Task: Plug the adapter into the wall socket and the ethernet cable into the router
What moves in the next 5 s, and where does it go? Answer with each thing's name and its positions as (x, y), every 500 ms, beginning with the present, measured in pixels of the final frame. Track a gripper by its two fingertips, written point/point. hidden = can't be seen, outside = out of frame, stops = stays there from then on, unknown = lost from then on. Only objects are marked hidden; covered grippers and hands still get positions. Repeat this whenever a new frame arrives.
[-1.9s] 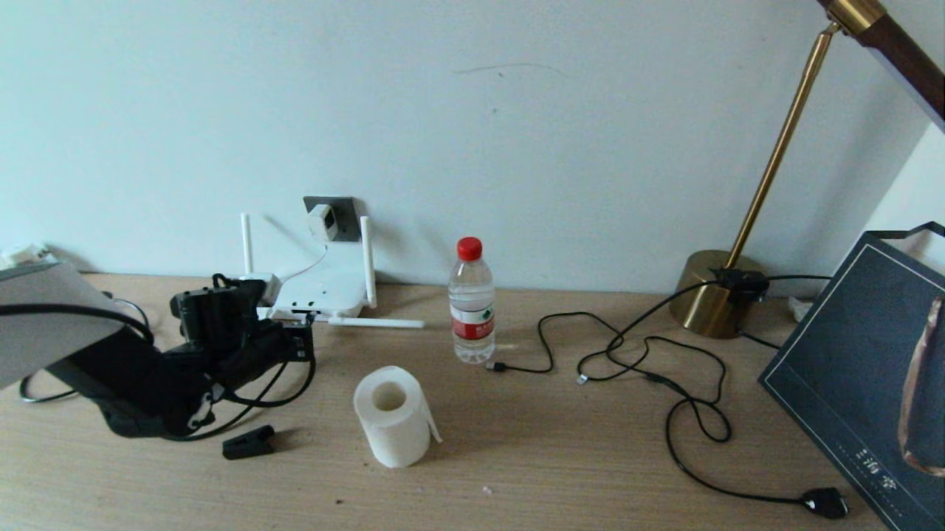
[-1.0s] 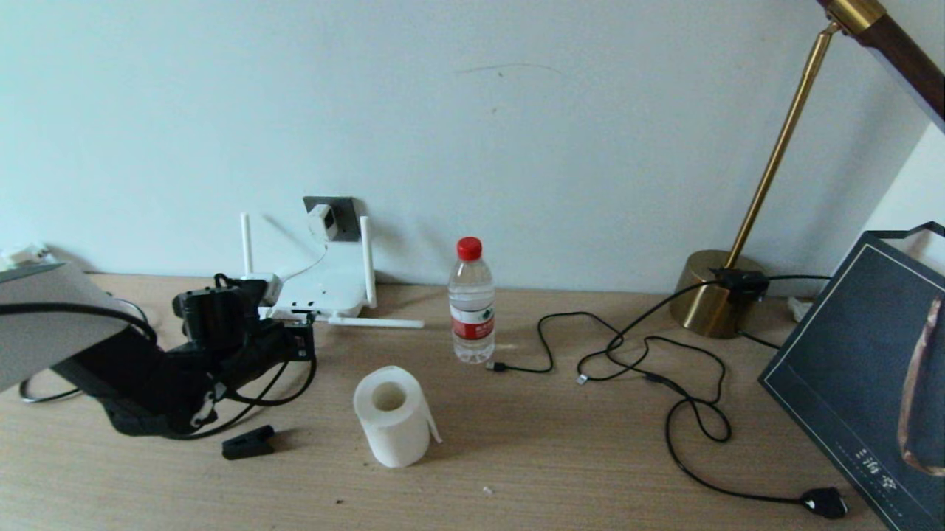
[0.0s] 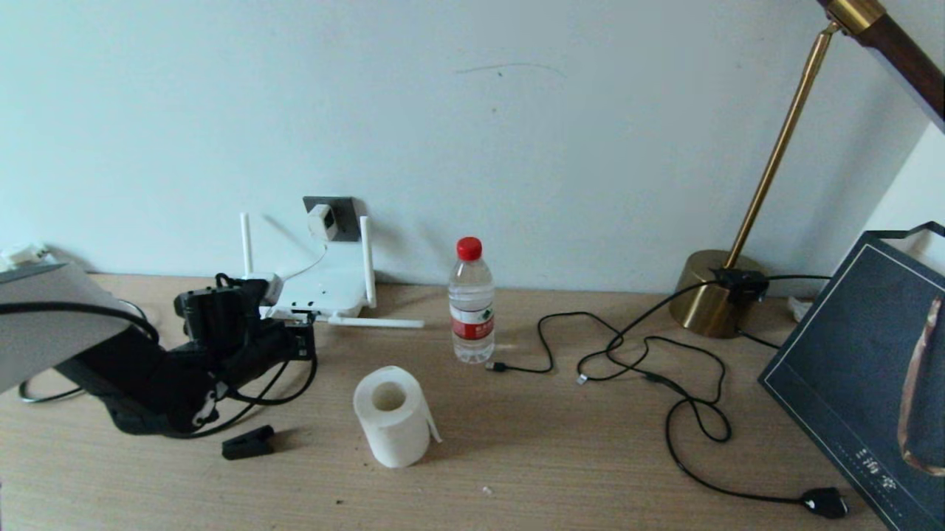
black ethernet cable: (170, 391) (171, 391) (173, 389) (174, 388) (176, 385) (176, 385) (175, 387) (171, 393) (163, 401) (158, 419) (153, 449)
robot's left gripper: (304, 325)/(306, 325) (304, 323)/(307, 323) (306, 322)/(308, 322) (309, 321)/(311, 321) (311, 317)/(313, 317) (310, 318)/(313, 318) (310, 321)/(312, 321) (306, 326)/(308, 326) (294, 340)/(296, 340) (285, 373)/(287, 374) (276, 444)/(279, 444)

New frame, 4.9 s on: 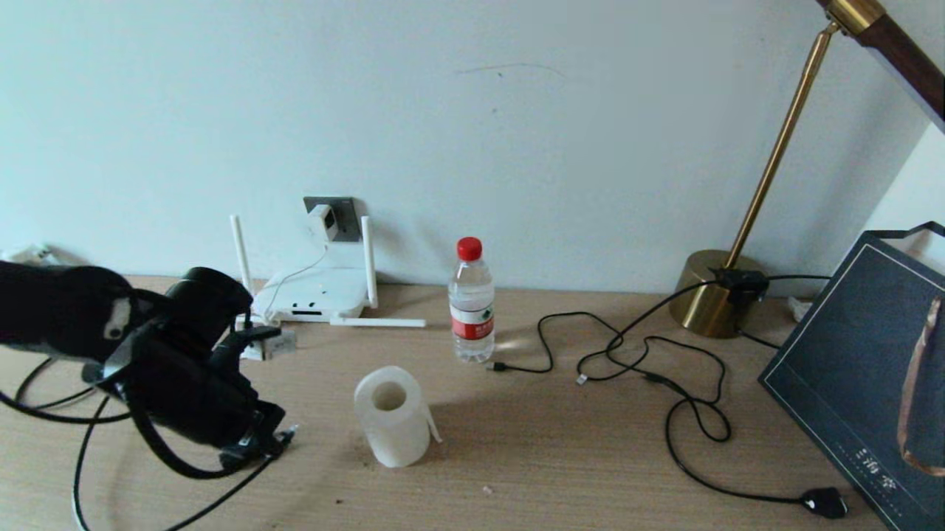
black ethernet cable: (151, 450) (170, 442) (174, 442) (174, 448) (174, 453) (174, 454) (174, 454) (172, 439) (165, 415) (161, 406) (160, 401)
robot's left gripper: (273, 442)/(275, 443) (316, 422)/(318, 423) (326, 415)/(329, 416) (327, 425)/(329, 425) (330, 430)/(332, 431) (331, 438)/(333, 439) (331, 433)/(333, 433) (331, 399)/(333, 400) (297, 379)/(299, 379) (296, 360)/(299, 360) (292, 349)/(294, 349)

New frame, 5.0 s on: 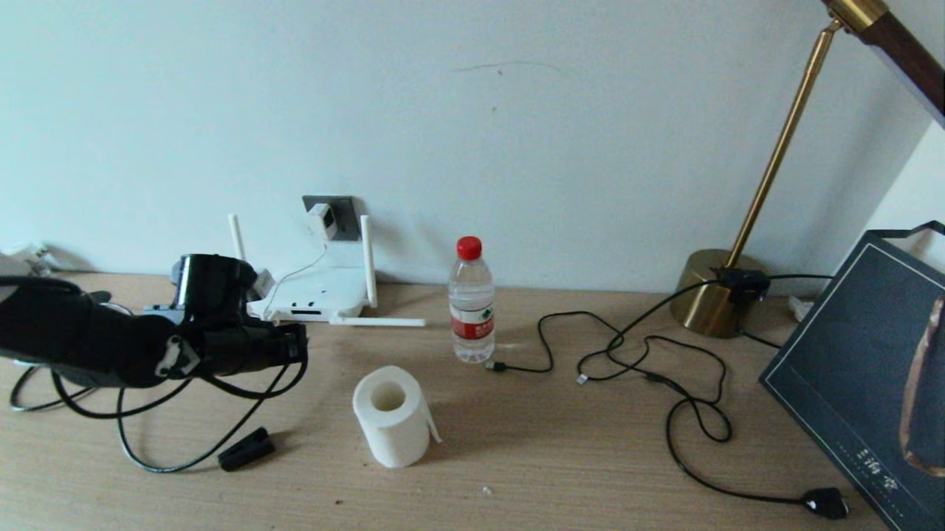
black ethernet cable: (160, 401) (157, 397) (158, 394) (160, 391) (161, 389) (164, 384) stops
robot's left gripper: (292, 349)/(294, 349) (283, 338)/(286, 338) (284, 335)/(287, 335) (287, 329)/(289, 329) (290, 331)/(293, 331) (296, 328)/(298, 328) (300, 323)/(302, 323) stops

